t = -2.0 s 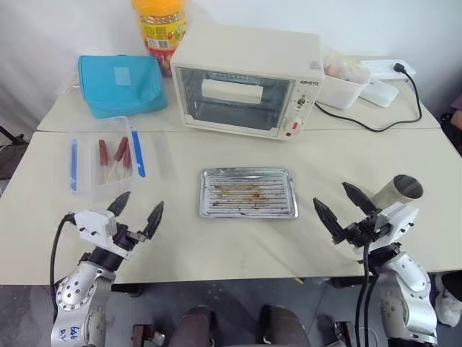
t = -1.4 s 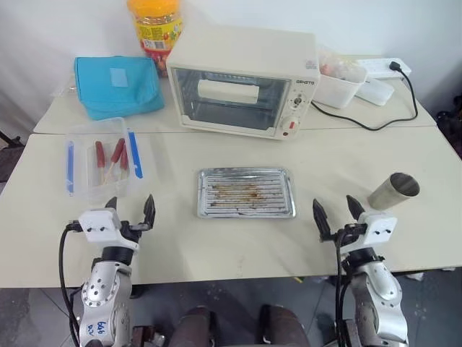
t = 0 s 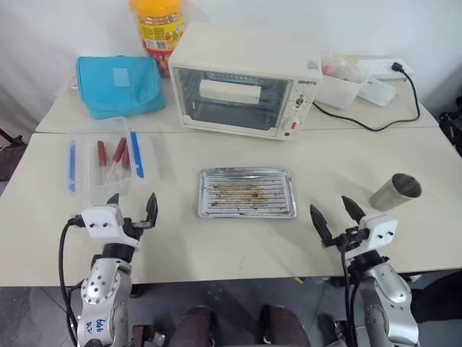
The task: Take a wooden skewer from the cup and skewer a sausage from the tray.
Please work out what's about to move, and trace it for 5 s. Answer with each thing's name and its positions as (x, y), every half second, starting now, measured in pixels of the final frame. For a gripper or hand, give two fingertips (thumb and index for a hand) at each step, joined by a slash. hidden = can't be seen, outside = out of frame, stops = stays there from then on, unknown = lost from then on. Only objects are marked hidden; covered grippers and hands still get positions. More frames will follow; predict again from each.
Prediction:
red sausage: (102, 153) (102, 153) (102, 153) (102, 153) (102, 153) hidden hidden (76, 107) hidden hidden hidden
red sausage: (120, 150) (120, 150) (120, 150) (120, 150) (120, 150) hidden hidden (81, 112) hidden hidden hidden
red sausage: (126, 156) (126, 156) (126, 156) (126, 156) (126, 156) hidden hidden (90, 106) hidden hidden hidden
left gripper: (118, 193)/(154, 192) (119, 196)/(155, 196) (120, 199)/(155, 199) (117, 198)/(152, 197) (115, 203)/(150, 202) (110, 202)/(146, 200) (114, 198)/(148, 196) (119, 193)/(152, 192) (121, 191)/(154, 191) stops
hand on the left: outside outside outside outside (324, 141)/(319, 122) (98, 168)/(85, 164) (83, 153)/(69, 158) (87, 119)/(77, 130) outside outside outside
hand on the right: outside outside outside (458, 148)/(448, 153) (440, 175)/(434, 166) outside outside (439, 180)/(434, 164) outside outside outside

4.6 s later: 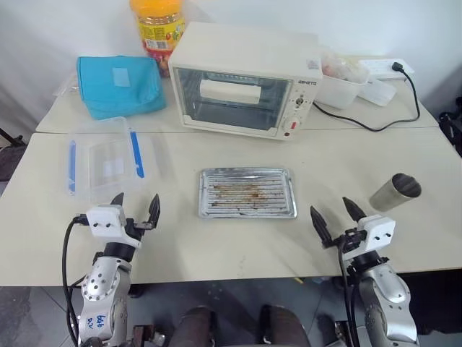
right gripper: (343, 197)/(311, 206) (340, 191)/(308, 200) (336, 189)/(304, 200) (335, 191)/(303, 202) (333, 192)/(301, 202) (330, 191)/(299, 202) (328, 190)/(297, 202) (326, 190)/(295, 202) (324, 187)/(294, 200) (322, 184)/(293, 199) (318, 187)/(289, 204)

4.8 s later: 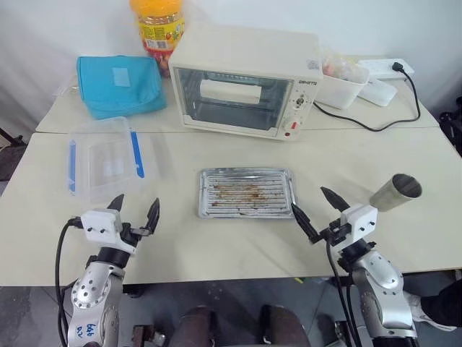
left gripper: (123, 194)/(158, 197) (130, 197)/(163, 202) (127, 193)/(161, 198) (128, 193)/(160, 199) (129, 194)/(162, 198) (131, 200)/(165, 204) (126, 199)/(161, 202) (120, 200)/(155, 202) (117, 206)/(152, 207) stops

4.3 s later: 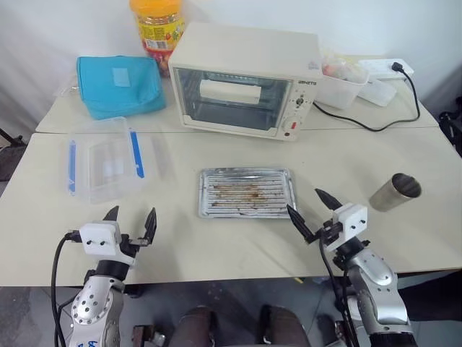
red sausage: hidden hidden hidden hidden (334, 118) (283, 143) (239, 183) (232, 199) stops
left gripper: (118, 205)/(154, 207) (117, 205)/(153, 206) (116, 204)/(153, 206) (115, 204)/(152, 205) (114, 205)/(151, 206) (113, 208)/(149, 209) (114, 209)/(150, 209) (117, 209)/(152, 211) (126, 214)/(158, 224) (131, 228)/(158, 247) (134, 239)/(156, 265)
right gripper: (315, 189)/(287, 204) (314, 188)/(286, 204) (313, 188)/(285, 203) (312, 188)/(285, 203) (312, 186)/(285, 202) (311, 186)/(285, 201) (312, 186)/(285, 202) (313, 188)/(286, 205) (312, 195)/(290, 218) (309, 206)/(293, 234) (307, 215)/(294, 246)
hand on the left: outside outside outside outside outside outside outside outside (442, 169)/(423, 189) (427, 178)/(402, 190) (419, 180)/(390, 188)
hand on the right: outside outside outside (451, 20)/(445, 7) (366, 84)/(354, 84) (278, 137)/(271, 135) (238, 139)/(242, 132) (333, 93)/(334, 94) (422, 85)/(432, 81) outside outside

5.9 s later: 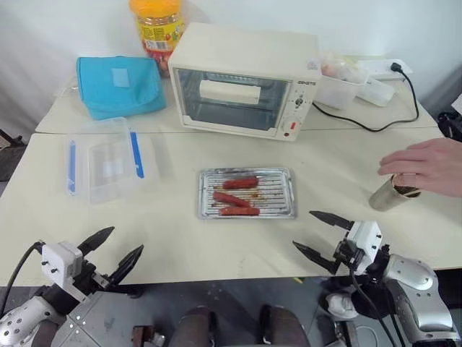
wooden skewer: (393, 187) (393, 187) (393, 187) (393, 187) (393, 187) (393, 187) (393, 187) (393, 187) (392, 186) (388, 183) (382, 178)
wooden skewer: (411, 192) (413, 193) (413, 193) (413, 193) (413, 193) (414, 192) (414, 192) (414, 192) (414, 191) (411, 188) (405, 184)
wooden skewer: (407, 196) (407, 196) (407, 196) (407, 196) (407, 196) (407, 196) (407, 196) (407, 196) (407, 195) (403, 192) (397, 188)
clear plastic box with blue clips: (105, 160) (105, 160) (105, 160) (105, 160) (105, 160) (105, 160) (104, 160) (102, 164) (103, 169) stops
metal cup: (394, 192) (394, 192) (394, 192) (394, 192) (394, 192) (394, 192) (394, 192) (394, 192) (393, 191) (390, 187) (385, 184)
left gripper: (114, 227)/(144, 244) (113, 222)/(143, 238) (115, 223)/(145, 239) (117, 224)/(147, 240) (118, 225)/(148, 242) (120, 225)/(149, 242) (121, 226)/(150, 244) (122, 227)/(151, 244) (126, 228)/(154, 247) (137, 228)/(163, 249) (154, 220)/(179, 244)
right gripper: (309, 211)/(292, 241) (306, 202)/(289, 232) (303, 202)/(287, 232) (303, 205)/(287, 235) (304, 208)/(288, 238) (306, 210)/(289, 239) (306, 210)/(290, 238) (306, 210)/(290, 239) (305, 210)/(289, 239) (300, 213)/(285, 244) (293, 223)/(282, 258)
hand on the left: (404, 158)/(380, 163) (416, 185)/(400, 189) (447, 124)/(435, 135) (366, 135)/(356, 140) (256, 169)/(246, 166) (353, 232)/(350, 241) (425, 267)/(430, 284) (419, 261)/(427, 277) (417, 234)/(409, 246) (409, 193)/(376, 199) (408, 179)/(380, 183)
hand on the right: outside outside outside outside outside (365, 95)/(353, 90) (220, 121)/(224, 121) (136, 166)/(147, 161) (233, 130)/(227, 116) (323, 47)/(317, 40) (291, 35)/(296, 25)

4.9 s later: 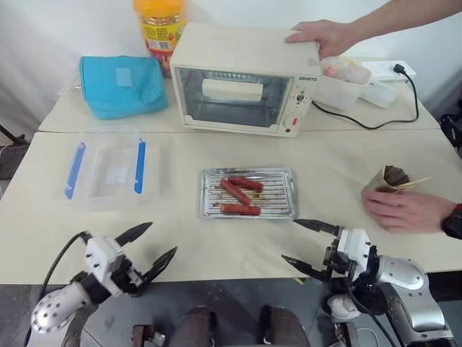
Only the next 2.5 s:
white tub with bagged food: (338, 80) (332, 78) (332, 72) (339, 62) (350, 60) (353, 60)
flat white case: (375, 91) (374, 92) (374, 92) hidden (367, 78) (332, 91)
left gripper: (152, 223)/(177, 247) (161, 210)/(186, 233) (160, 209)/(184, 232) (157, 211)/(182, 234) (157, 212)/(181, 235) (158, 216)/(181, 240)
right gripper: (293, 220)/(282, 255) (290, 231)/(282, 269) (292, 228)/(284, 265) (296, 226)/(287, 262) stops
hand on the left: (396, 189)/(362, 192) (456, 139)/(451, 148) (361, 69)/(343, 75) (370, 75)/(355, 82) (433, 132)/(417, 136) outside
hand on the right: (285, 40)/(295, 29) (313, 18)/(301, 7) (367, 71)/(357, 64) outside (406, 87)/(378, 73) outside

